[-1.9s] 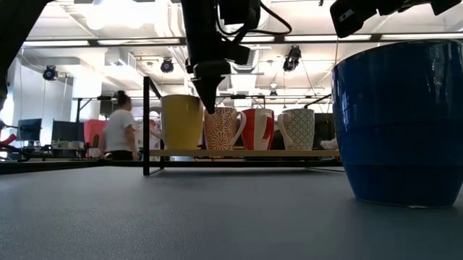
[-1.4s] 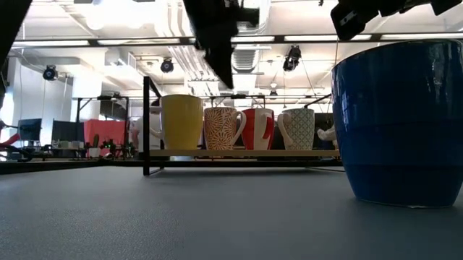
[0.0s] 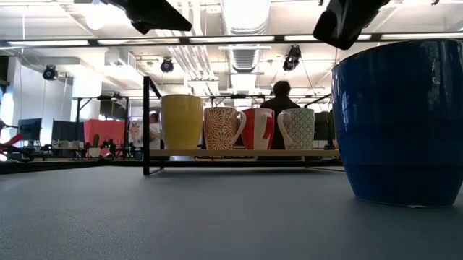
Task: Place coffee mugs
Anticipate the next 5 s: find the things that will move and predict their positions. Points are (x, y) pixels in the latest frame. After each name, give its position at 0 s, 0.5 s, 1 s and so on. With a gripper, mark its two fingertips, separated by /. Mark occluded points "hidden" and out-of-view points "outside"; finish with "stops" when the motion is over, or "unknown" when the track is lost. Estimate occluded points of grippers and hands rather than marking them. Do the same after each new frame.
blue and white mug: (404, 123) (404, 123) (404, 123) (404, 123) (404, 123) (352, 97) (298, 102) (252, 108) (246, 120) (244, 118) (242, 118)
robot's right gripper: (346, 40)/(346, 40) (353, 52)/(351, 55) (361, 59)/(343, 75) (350, 78)/(340, 84) (354, 99)/(347, 102) (325, 86)/(324, 86) (272, 76)/(272, 76) (261, 92)/(262, 92) (255, 103)/(256, 103) (252, 101)/(253, 101) (252, 101)/(252, 101)

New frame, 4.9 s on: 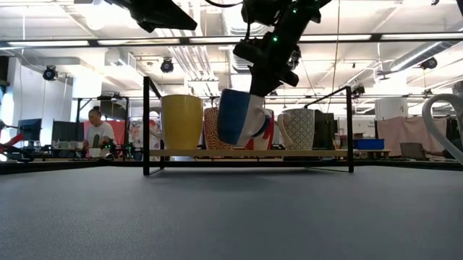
blue and white mug: (242, 118) (242, 118) (238, 122) (236, 123) (233, 123) (228, 123) stops
robot's left gripper: (196, 26)/(196, 26) (196, 26)/(196, 26) (196, 26)/(196, 26) (196, 26)/(196, 26) (196, 26)/(196, 26) (196, 26)/(196, 26) (200, 18)/(200, 18) (202, 12)/(202, 12) (202, 12)/(202, 12) outside outside
robot's right gripper: (252, 101)/(252, 101) (252, 101)/(252, 101) (250, 100)/(254, 102) (251, 91)/(256, 93) (261, 107)/(261, 107) (249, 103)/(249, 103) (263, 85)/(263, 85) (240, 94)/(240, 94) (248, 99)/(248, 99) (262, 67)/(262, 67) (282, 53)/(282, 53)

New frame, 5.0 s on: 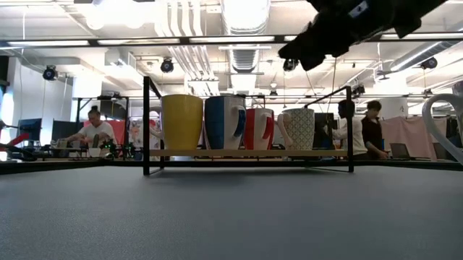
orange faceted mug: hidden hidden hidden hidden hidden hidden hidden (260, 38) (264, 40) (271, 43) (279, 45)
robot's left gripper: outside outside outside outside outside outside (59, 23)/(59, 22) (223, 26)/(223, 26) (246, 28)/(247, 28) (251, 41)/(252, 41) (260, 42)/(260, 42)
robot's right gripper: (282, 53)/(282, 53) (326, 12)/(326, 12) (338, 17)/(338, 17) (351, 13)/(351, 13) (353, 12)/(353, 12) (352, 13)/(352, 13) (361, 12)/(361, 12) outside (376, 10)/(376, 10) (376, 10)/(376, 10) (361, 19)/(361, 19)

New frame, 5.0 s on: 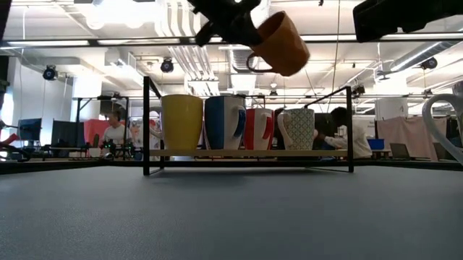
orange faceted mug: (279, 45) (275, 61) (276, 105) (282, 121) (279, 122) (280, 123) (281, 125) (287, 126) stops
robot's left gripper: (260, 42)/(260, 42) (259, 52)/(259, 52) (266, 88)/(267, 88) (272, 103)/(273, 103) (269, 104)/(270, 104) (271, 101)/(275, 102) (278, 97)/(284, 97) (282, 94)/(290, 95) (275, 49)/(280, 49) (242, 27)/(246, 26) (199, 11)/(202, 7)
robot's right gripper: (361, 19)/(361, 19) (368, 16)/(368, 16) (368, 17)/(368, 17) (369, 22)/(369, 22) (369, 21)/(369, 21) (369, 21)/(369, 21) (368, 21)/(368, 21) (365, 23)/(365, 23) (337, 46)/(337, 46) (302, 59)/(302, 59) (276, 80)/(276, 80)

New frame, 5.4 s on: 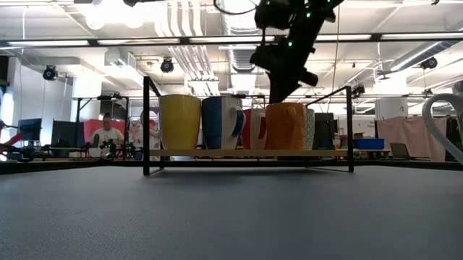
orange faceted mug: (286, 126) (278, 126) (272, 126) stops
robot's right gripper: (271, 105)/(271, 105) (263, 110)/(263, 110) (253, 104)/(253, 104) (248, 99)/(248, 99) (270, 66)/(270, 66) (277, 107)/(277, 107) (276, 103)/(276, 103) (263, 77)/(263, 77) (254, 98)/(254, 98) (259, 112)/(259, 112) (257, 103)/(257, 103)

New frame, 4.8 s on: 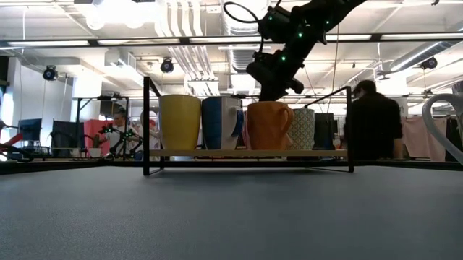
robot's left gripper: outside outside (230, 8)/(231, 6) (263, 77)/(263, 77) (261, 114)/(261, 114) (261, 116)/(261, 116) (269, 75)/(269, 75) outside outside outside outside
robot's right gripper: (259, 106)/(259, 106) (254, 88)/(254, 88) (279, 37)/(279, 37) (311, 20)/(311, 20) (312, 27)/(312, 27) (310, 28)/(310, 28) (318, 13)/(318, 13) outside outside (450, 14)/(450, 15) outside

